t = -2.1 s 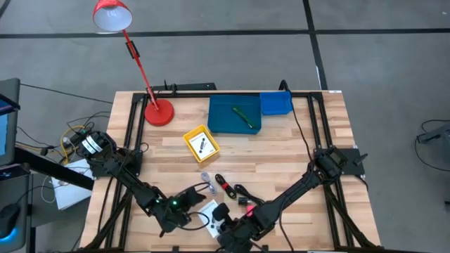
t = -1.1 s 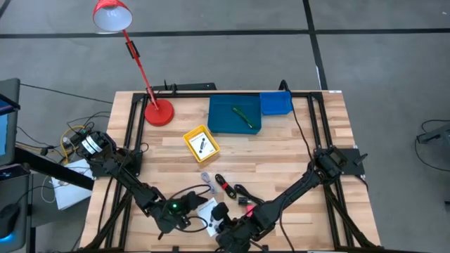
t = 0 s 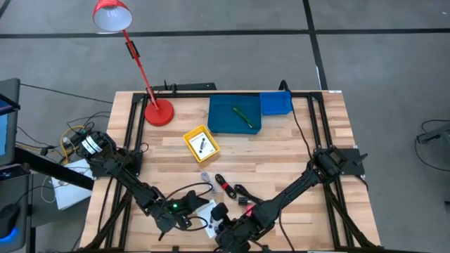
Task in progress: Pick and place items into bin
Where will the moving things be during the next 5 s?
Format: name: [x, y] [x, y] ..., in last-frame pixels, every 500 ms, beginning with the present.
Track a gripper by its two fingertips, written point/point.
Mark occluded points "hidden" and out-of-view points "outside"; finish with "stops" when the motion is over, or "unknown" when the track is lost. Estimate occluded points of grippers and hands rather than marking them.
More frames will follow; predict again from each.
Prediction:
white-labelled drive: [211, 218] [210, 218] [208, 215] [206, 203] [206, 210] [205, 213] [205, 212] [204, 201] [203, 188] [198, 169] [200, 146]
robot's left gripper: [209, 203]/[208, 204] [209, 207]/[207, 208] [208, 208]/[205, 210] [207, 220]/[204, 222] [206, 220]/[204, 222] [208, 215]/[206, 217] [207, 213]/[206, 214] [206, 207]/[206, 207] [205, 196]/[205, 196] [200, 170]/[199, 170] [197, 148]/[196, 149]
robot's right gripper: [214, 227]/[214, 227] [214, 226]/[214, 226] [213, 225]/[213, 225] [213, 219]/[213, 219] [213, 223]/[213, 223] [211, 226]/[211, 226] [211, 227]/[210, 226] [214, 229]/[211, 221] [223, 227]/[220, 218] [232, 213]/[230, 206] [236, 201]/[235, 196]

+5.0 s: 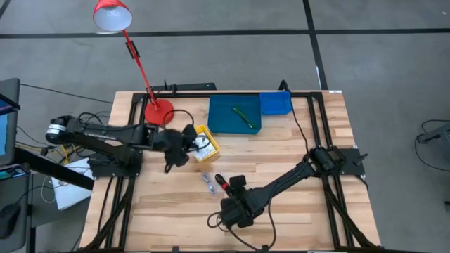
robot's left gripper: [197, 148]/[196, 149] [200, 148]/[199, 149] [205, 145]/[202, 148] [205, 141]/[201, 145] [200, 131]/[198, 136] [182, 148]/[181, 156] [180, 166]/[179, 173] [175, 176]/[174, 184] [176, 182]/[175, 190] stops
robot's right gripper: [236, 201]/[235, 196] [243, 198]/[241, 192] [243, 196]/[242, 190] [243, 196]/[241, 191] [242, 196]/[241, 190] [237, 182]/[238, 176] [239, 187]/[241, 181] [241, 206]/[242, 200] stops

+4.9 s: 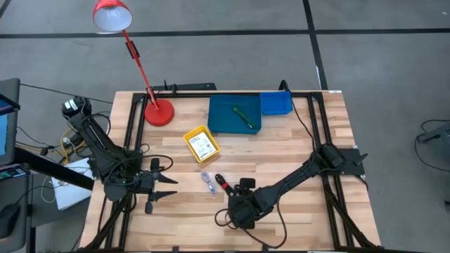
robot's right gripper: [241, 206]/[241, 200] [240, 206]/[240, 200] [238, 207]/[238, 204] [238, 211]/[238, 204] [237, 214]/[237, 203] [236, 212]/[236, 201] [236, 208]/[236, 198] [238, 211]/[238, 202] [238, 211]/[238, 202] [236, 206]/[236, 198] [240, 171]/[240, 164]

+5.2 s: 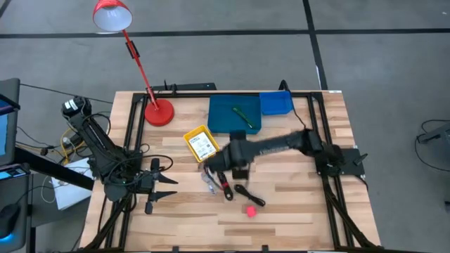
black charger cube: hidden hidden hidden hidden [278, 96] [280, 100] [282, 104] stops
robot's left gripper: [178, 184]/[177, 192] [178, 184]/[177, 192] [178, 183]/[177, 191] [178, 183]/[177, 191] [178, 182]/[177, 190] [178, 182]/[177, 190] [178, 183]/[177, 191] [177, 194]/[174, 202] [177, 205]/[174, 213] [176, 208]/[172, 216] [176, 208]/[172, 216]
robot's right gripper: [240, 155]/[239, 148] [247, 118]/[248, 111] [259, 99]/[262, 94] [269, 91]/[273, 86] [271, 91]/[276, 83] [267, 91]/[271, 85] [273, 123]/[278, 117] [262, 176]/[268, 172] [250, 203]/[256, 197] [251, 215]/[258, 210] [249, 216]/[256, 210]

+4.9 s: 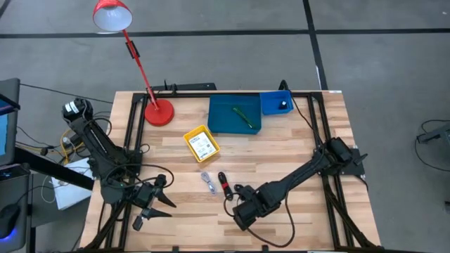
robot's right gripper: [249, 217]/[256, 211] [247, 215]/[256, 207] [246, 213]/[256, 206] [248, 221]/[257, 213] [248, 221]/[256, 213] [244, 217]/[252, 209] [242, 213]/[250, 204] [243, 210]/[248, 205] [242, 210]/[248, 204] [248, 210]/[252, 205] [256, 191]/[260, 186]

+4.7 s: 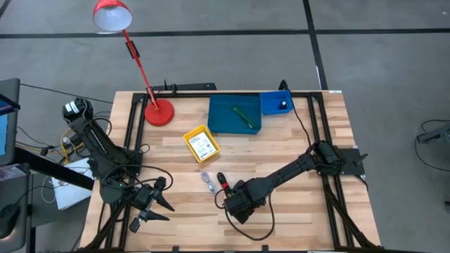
pink charger cube: hidden hidden hidden [266, 110] [273, 105] [280, 100] [280, 100] [276, 103] stops
robot's left gripper: [174, 212]/[170, 220] [174, 211]/[170, 219] [174, 211]/[170, 219] [176, 209]/[172, 218] [182, 200]/[179, 208] [188, 189]/[186, 197] [189, 187]/[188, 195] [190, 185]/[188, 192] stops
robot's right gripper: [250, 207]/[255, 202] [255, 182]/[259, 176] [251, 146]/[255, 141] [262, 114]/[266, 109] [280, 96]/[285, 92] [282, 99]/[286, 94] [279, 101]/[285, 94] [267, 124]/[270, 115] [249, 156]/[249, 145] [248, 175]/[249, 164] [245, 190]/[247, 178]

